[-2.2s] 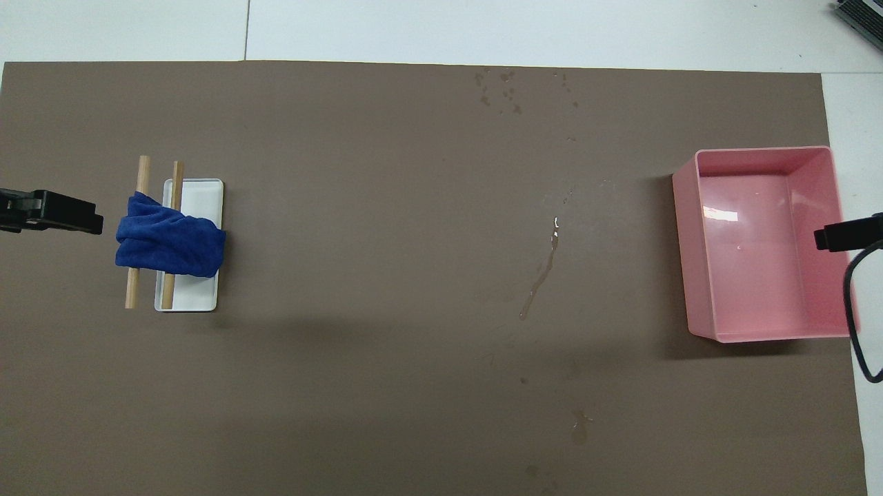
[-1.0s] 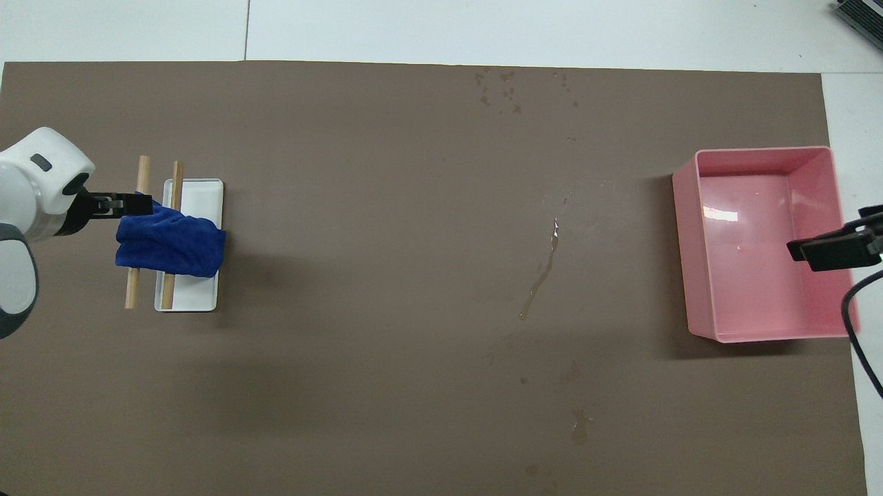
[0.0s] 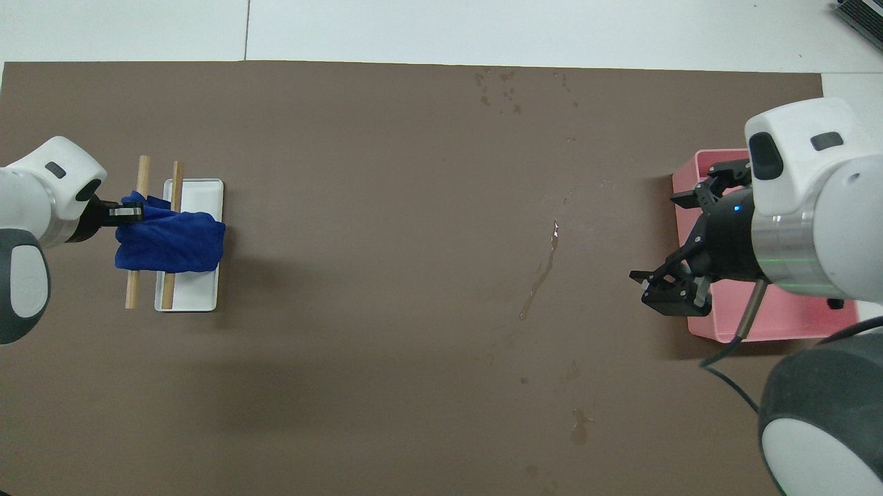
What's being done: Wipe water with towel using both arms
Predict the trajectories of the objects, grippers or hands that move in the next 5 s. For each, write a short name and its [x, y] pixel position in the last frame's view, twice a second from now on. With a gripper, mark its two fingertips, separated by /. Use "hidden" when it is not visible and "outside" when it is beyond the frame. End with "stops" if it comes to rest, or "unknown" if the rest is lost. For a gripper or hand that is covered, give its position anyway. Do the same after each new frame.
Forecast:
blue towel: [168, 237] [157, 234] [241, 233] [304, 259] [368, 285] [417, 304] [443, 288] [498, 268] [549, 252] [555, 234] [560, 213]
robot's left gripper: [132, 215]/[123, 215] [106, 208]/[99, 212] [186, 210]/[184, 218] [323, 246]/[322, 255] [385, 289]/[384, 297] [396, 304]/[396, 313] [397, 302]/[396, 311] [361, 252]/[354, 303] [253, 201]/[207, 256] [160, 214]/[87, 231] [101, 230]/[24, 231]
robot's right gripper: [674, 205]/[638, 275] [591, 231]/[560, 298] [515, 253]/[482, 316] [445, 277]/[408, 336] [444, 278]/[406, 336] [441, 281]/[405, 333] [430, 300]/[422, 311] [530, 262]/[526, 269] [561, 253]/[558, 259] [577, 227]/[575, 233] [581, 203]/[578, 210]

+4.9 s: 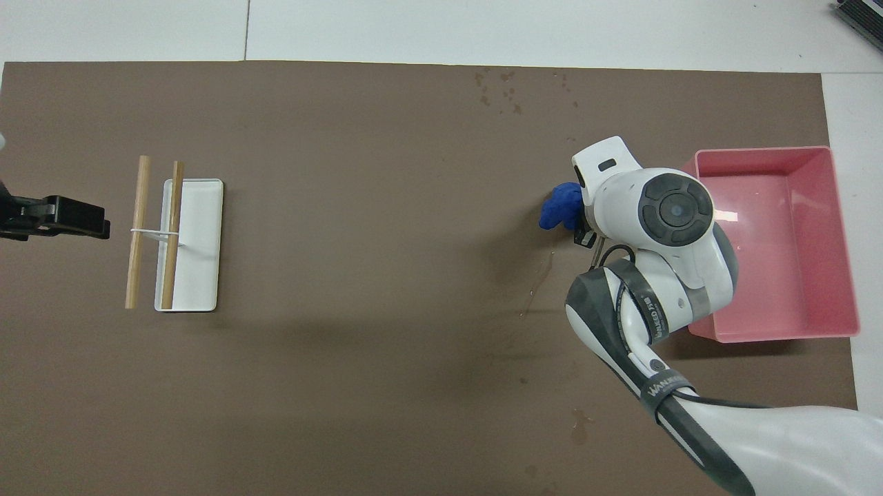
blue towel: [564, 208] [548, 227] [539, 254] [510, 284] [484, 301] [484, 305] [525, 281] [551, 238] [579, 196] [600, 205] [670, 220]
robot's right gripper: [584, 201]/[582, 207] [561, 237]/[557, 243] [549, 270]/[545, 274] [513, 297]/[508, 299] [484, 311]/[478, 310] [491, 313]/[485, 315] [541, 281]/[536, 286] [572, 229]/[569, 235] [600, 189]/[598, 196] [615, 201]/[612, 208] [692, 225]/[687, 231]

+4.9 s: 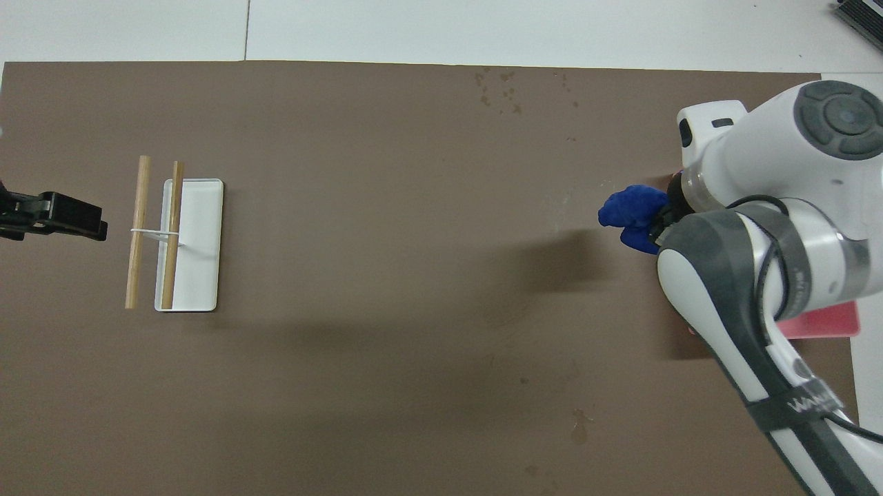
blue towel: [637, 216] [761, 229] [778, 224] [768, 227] [747, 236] [738, 242] stops
robot's right gripper: [660, 217]/[655, 223] [780, 228]/[775, 235] [812, 219]/[807, 225] [780, 222]/[775, 227] [779, 229]/[773, 237] [805, 213]/[777, 253] [799, 220]/[753, 261] [788, 219]/[721, 254] [790, 230]/[719, 258] [786, 223]/[716, 250] [783, 229]/[715, 256]

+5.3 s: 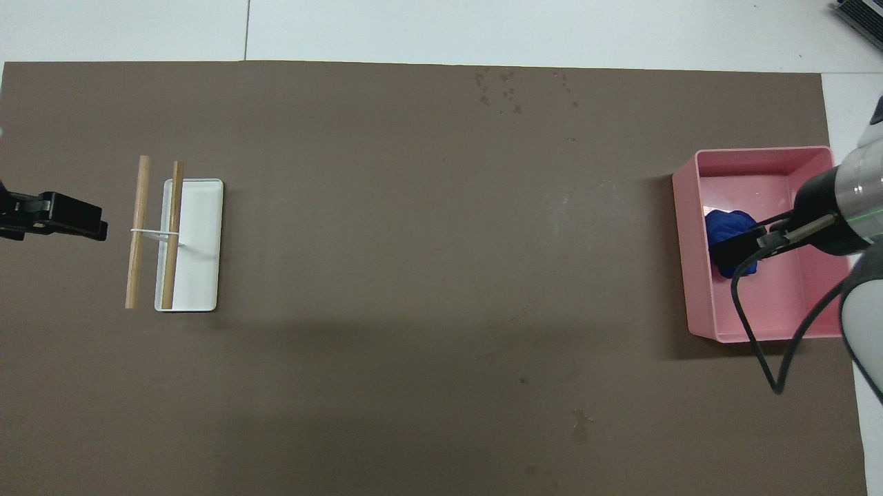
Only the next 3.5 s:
robot's right gripper: [785, 229]/[716, 255] [791, 228]/[722, 253] [806, 226]/[736, 250] [841, 225]/[768, 244] [856, 226]/[782, 243] stops

